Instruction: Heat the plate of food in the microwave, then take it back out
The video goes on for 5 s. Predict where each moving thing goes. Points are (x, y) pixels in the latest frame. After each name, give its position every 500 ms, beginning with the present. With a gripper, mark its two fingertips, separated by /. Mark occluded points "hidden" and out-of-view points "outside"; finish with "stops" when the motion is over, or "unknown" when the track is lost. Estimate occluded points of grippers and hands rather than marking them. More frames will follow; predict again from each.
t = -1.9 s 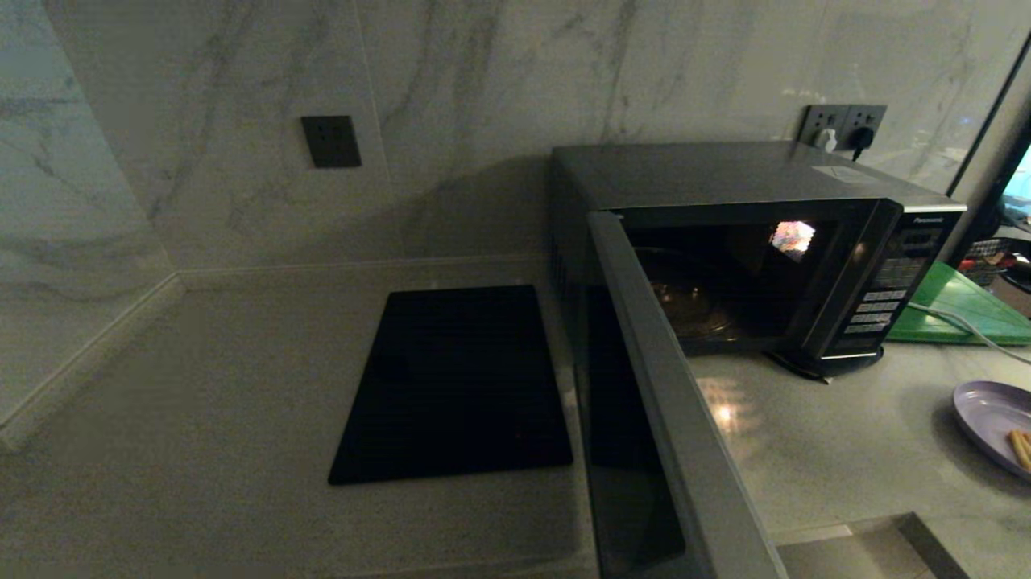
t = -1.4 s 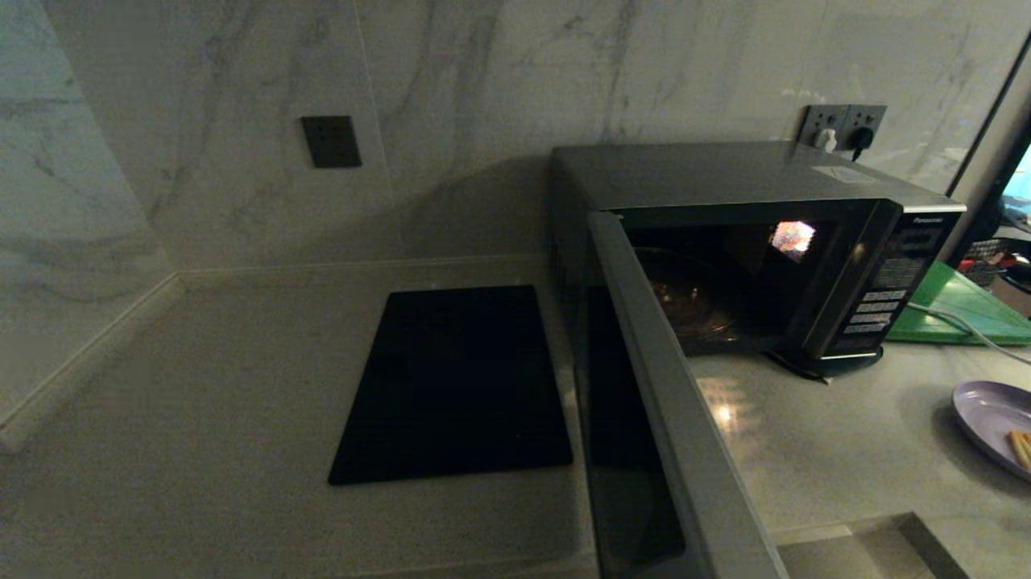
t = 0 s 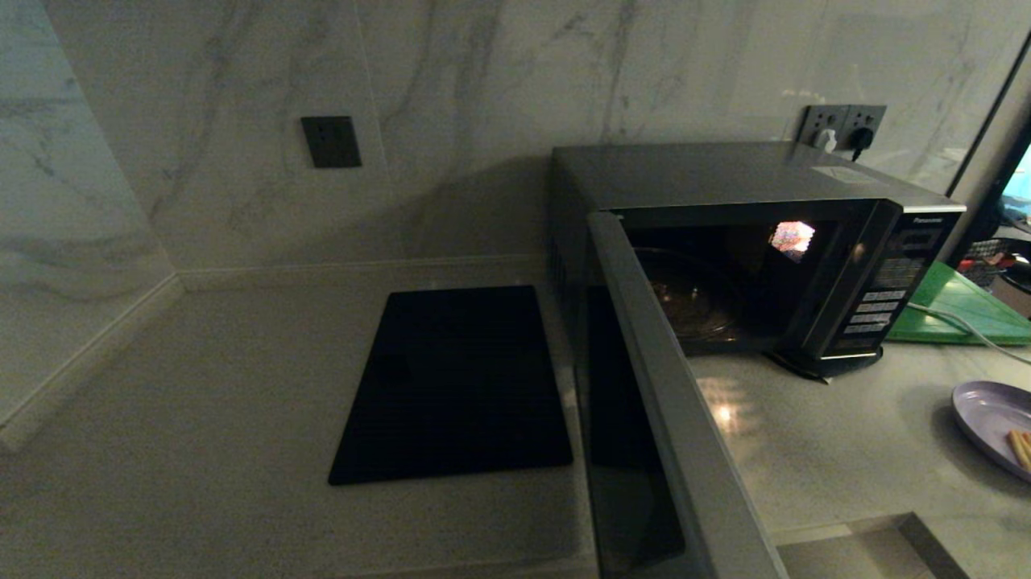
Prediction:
purple plate with fries: (1020, 434) (1028, 441) (1029, 441) (1027, 438) (1027, 437) (1027, 437) (1026, 435) (1026, 433) (1026, 429) (1025, 421) (1023, 405)

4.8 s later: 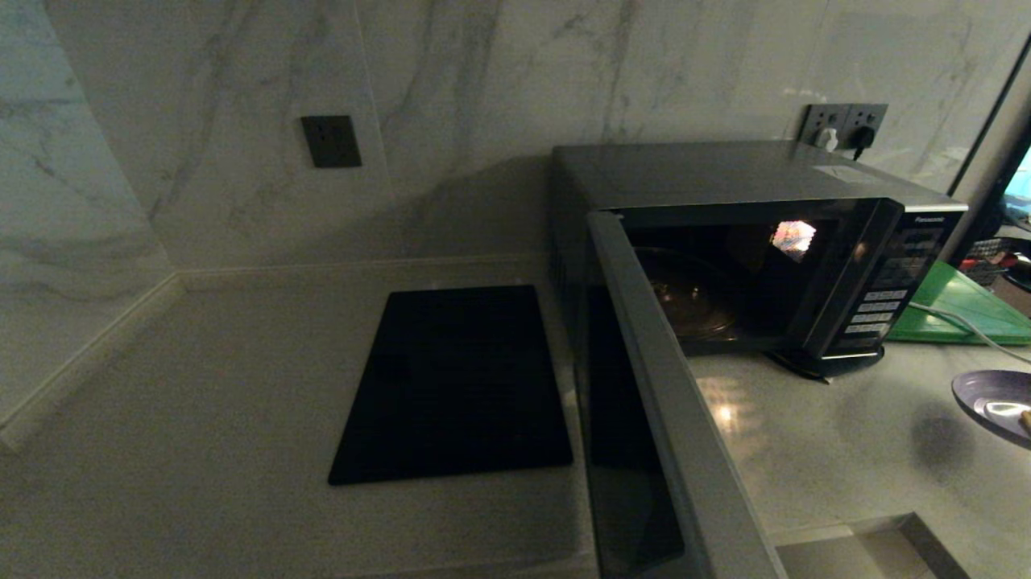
purple plate with fries: (1023, 417) (1023, 388) (1026, 373) (986, 377) (916, 386) (832, 384) (769, 326) (745, 317) (727, 315) (708, 314) (698, 313)
robot's right gripper: outside outside outside outside outside (944, 415)/(946, 417) (855, 351)/(857, 353) (804, 341)/(805, 342) (781, 342)/(782, 343) (769, 338)/(770, 340) (753, 334)/(754, 336)

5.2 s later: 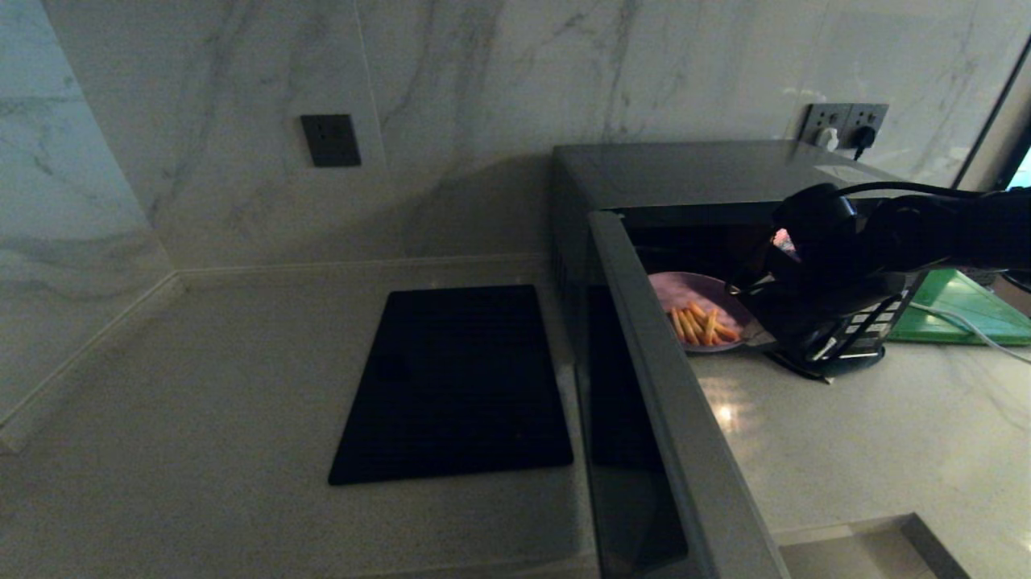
robot's right gripper: (752, 335)/(753, 336) (747, 334)/(748, 335) (742, 335)/(743, 336) (733, 317)/(757, 344) (738, 298)/(776, 340) (785, 322)/(820, 353) (927, 339)/(929, 341) (1005, 272)/(1008, 273) (922, 252)/(924, 253) (820, 268)/(822, 268) (686, 370)/(689, 369)

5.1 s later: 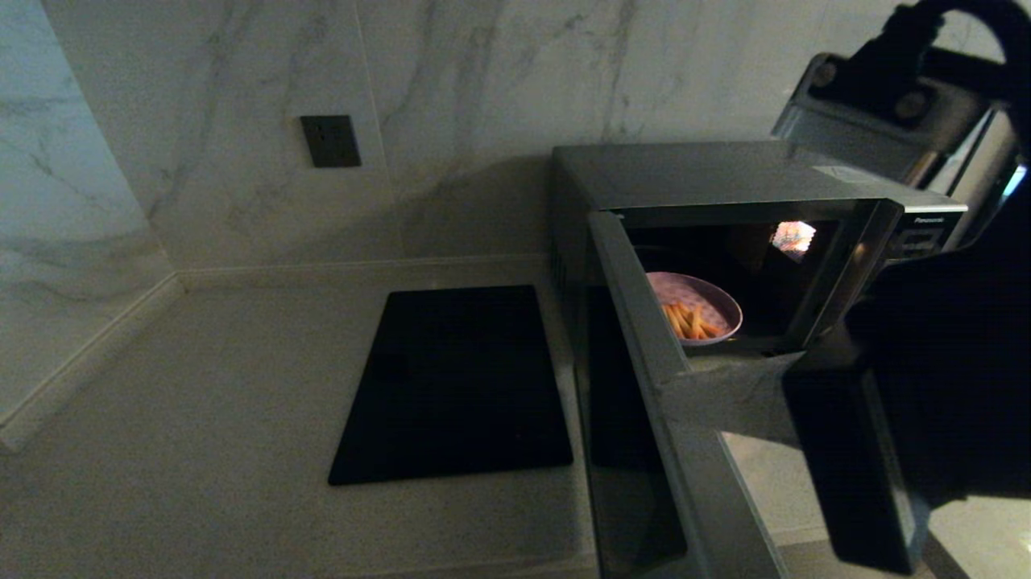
dark glass microwave door with silver trim: (656, 433) (656, 433) (696, 427) (740, 416) (764, 399) (779, 381) (784, 356) (781, 341) (774, 327) (762, 313) (751, 299)
robot's right gripper: (674, 387)/(677, 386) (619, 453)/(622, 451) (658, 409)/(661, 408) (711, 372)/(714, 371) (760, 361)/(763, 361) (812, 342)/(816, 342) (862, 320)/(865, 320) (901, 307)/(904, 307) (888, 281)/(891, 281) (873, 269)/(876, 270) (861, 256)/(863, 256)

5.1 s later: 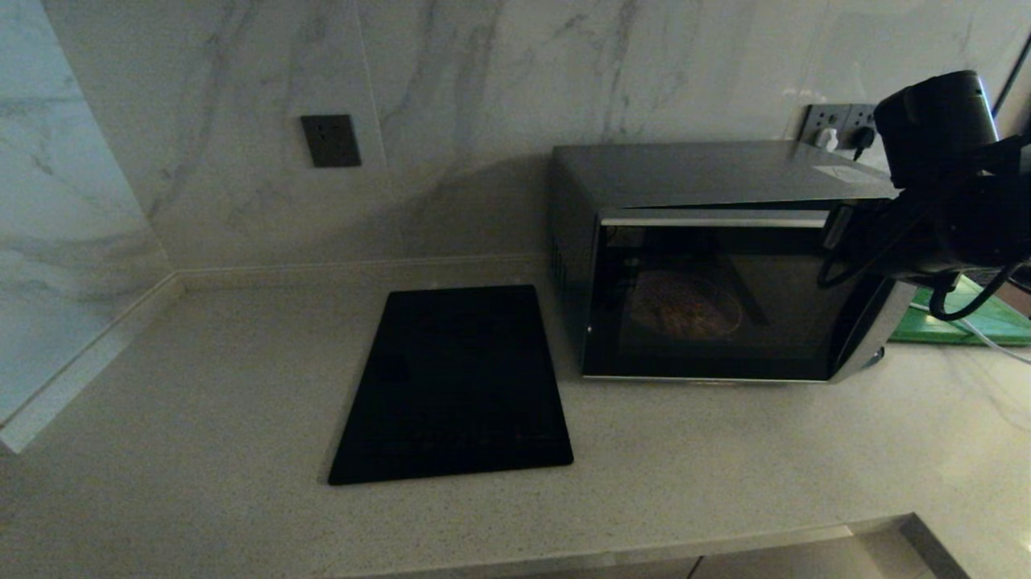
robot's right gripper: (859, 254)/(861, 255) (847, 241)/(849, 242) (838, 243)/(840, 243) (836, 242)/(838, 243) (830, 241)/(832, 242) (833, 236)/(835, 237) (833, 230)/(835, 231) (832, 231)/(834, 231) (825, 232)/(827, 233) stops

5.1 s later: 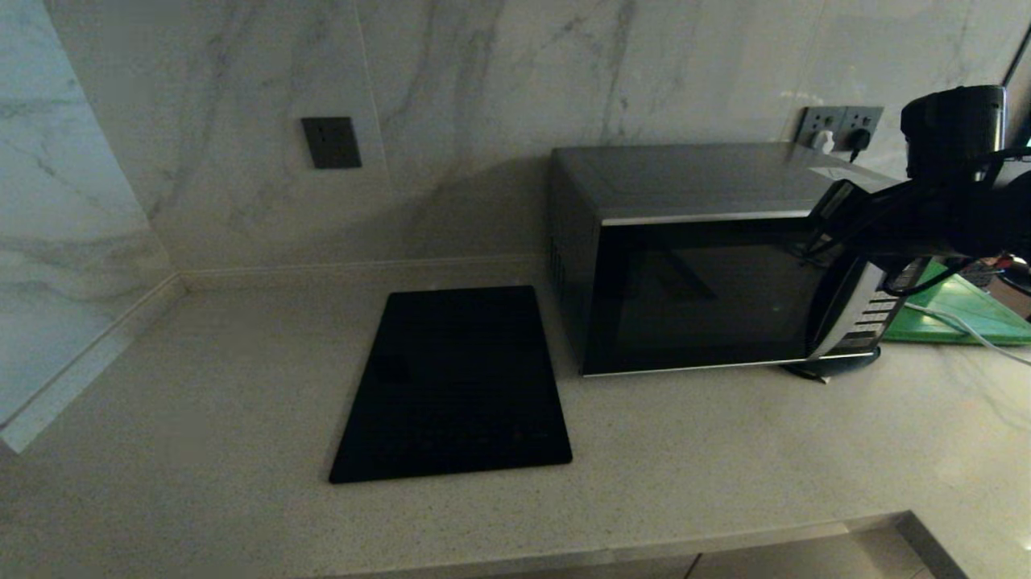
robot's right gripper: (827, 229)/(829, 230) (878, 231)/(880, 232) (1021, 255)/(1022, 256) (998, 314)/(998, 316) (961, 324)/(961, 326) (909, 344)/(909, 345) (876, 351)/(876, 352) (866, 348)/(867, 349) (867, 339)/(867, 340) (858, 339)/(858, 340) (847, 338)/(847, 339)

